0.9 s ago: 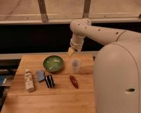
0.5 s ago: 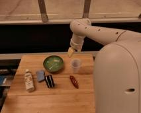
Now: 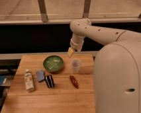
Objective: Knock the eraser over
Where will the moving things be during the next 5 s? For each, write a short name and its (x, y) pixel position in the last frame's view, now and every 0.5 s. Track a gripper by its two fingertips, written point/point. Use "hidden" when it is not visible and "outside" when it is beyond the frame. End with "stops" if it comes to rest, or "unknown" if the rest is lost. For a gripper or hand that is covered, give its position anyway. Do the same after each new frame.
black and white striped eraser: (50, 81) (50, 81) (50, 81) (50, 81) (50, 81) (50, 81) (50, 81) (50, 81) (50, 81) (50, 81) (51, 78)
robot gripper with yellow fingers: (70, 57)/(79, 51) (70, 57)/(79, 51) (70, 57)/(79, 51) (69, 59)/(78, 53) (65, 63)/(74, 57) (59, 68)/(69, 61) (56, 72)/(65, 64) (52, 79)/(62, 71) (50, 86)/(59, 77) (51, 87)/(60, 78) (54, 81)/(63, 73)

